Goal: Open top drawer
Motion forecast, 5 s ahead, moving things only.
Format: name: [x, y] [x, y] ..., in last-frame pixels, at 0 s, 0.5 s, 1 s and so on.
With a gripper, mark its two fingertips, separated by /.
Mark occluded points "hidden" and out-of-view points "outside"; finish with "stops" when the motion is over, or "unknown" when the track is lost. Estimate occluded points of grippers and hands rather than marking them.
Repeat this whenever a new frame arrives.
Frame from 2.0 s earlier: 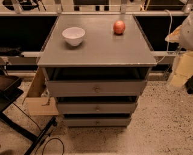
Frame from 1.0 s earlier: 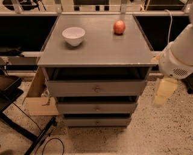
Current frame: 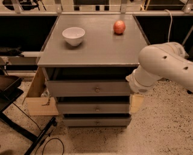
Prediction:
gray wooden drawer: [96, 67] [96, 67] [96, 67] [97, 67] [97, 68] [96, 69] [96, 70] [96, 72] [96, 73] [96, 74] [97, 76]
robot gripper with yellow fingers: [132, 114]/[126, 78] [128, 110]/[124, 76] [124, 106]/[122, 75] [123, 104]/[122, 76] [128, 102]/[127, 84] [129, 95]/[128, 89] [129, 94]/[128, 90] [130, 94]/[129, 91] [130, 95]/[129, 91] [131, 95]/[130, 92] [132, 97]/[131, 94]

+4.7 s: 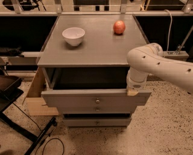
gray wooden drawer: [96, 75] [97, 77] [97, 79] [97, 81] [97, 82] [97, 82] [97, 82] [97, 82] [97, 84] [97, 87] [97, 92]
robot gripper with yellow fingers: [131, 95]/[130, 92] [133, 98]/[131, 95] [134, 101]/[133, 97] [136, 103]/[134, 99] [137, 105]/[135, 101] [138, 109]/[134, 96] [139, 114]/[134, 91] [140, 118]/[133, 89] [138, 121]/[133, 98] [137, 121]/[134, 109] [140, 124]/[137, 117]

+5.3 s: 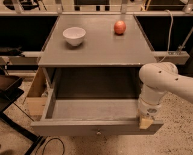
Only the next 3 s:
gray wooden drawer: [97, 95] [97, 96] [97, 98] [97, 102] stops
robot gripper with yellow fingers: [143, 128]/[140, 122] [144, 130]/[141, 123] [146, 134]/[143, 127] [149, 139]/[146, 132] [151, 141]/[147, 134] [151, 142]/[147, 134] [155, 146]/[149, 133]

